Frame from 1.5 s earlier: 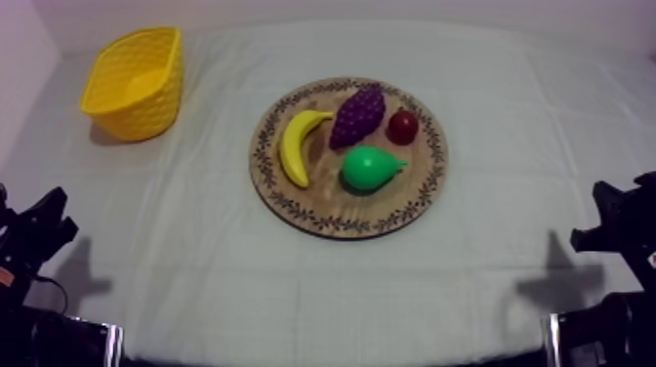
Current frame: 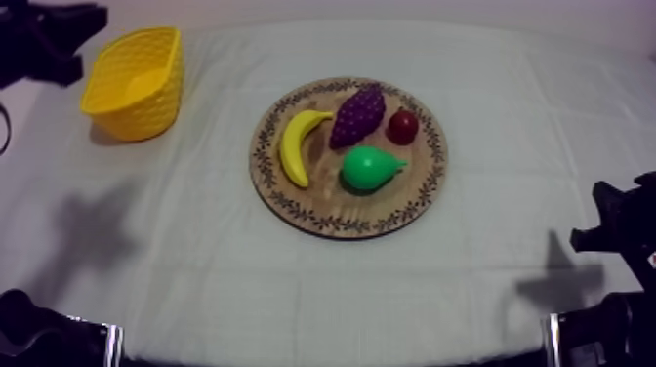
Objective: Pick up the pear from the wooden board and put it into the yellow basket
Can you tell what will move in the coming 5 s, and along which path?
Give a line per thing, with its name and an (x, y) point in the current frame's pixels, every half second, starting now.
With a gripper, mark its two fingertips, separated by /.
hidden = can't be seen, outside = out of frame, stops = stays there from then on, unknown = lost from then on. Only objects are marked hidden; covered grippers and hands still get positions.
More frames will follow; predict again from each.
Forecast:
green pear: (370, 168) (370, 168) (370, 168) (370, 168) (370, 168) (370, 168) (371, 167) (371, 166) hidden (106, 52) (118, 61)
robot's left gripper: (99, 27)/(107, 30) (225, 43)/(233, 50) (268, 145)/(284, 169) (256, 142)/(299, 204) (287, 130)/(329, 190) (317, 139)/(357, 192) (336, 157)/(368, 199) (343, 148)/(371, 183) (219, 38)/(259, 58) (93, 56)/(130, 59) (102, 73)/(138, 73)

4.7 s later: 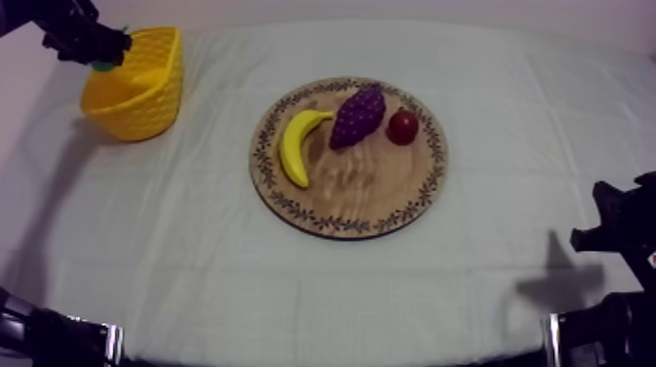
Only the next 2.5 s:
green pear: (106, 52) (126, 66) (147, 76) (152, 80) stops
robot's left gripper: (91, 68)/(127, 68) (114, 77)/(148, 77) (115, 84)/(155, 83) (106, 72)/(109, 72) (50, 107)/(51, 107) (60, 182)/(60, 182)

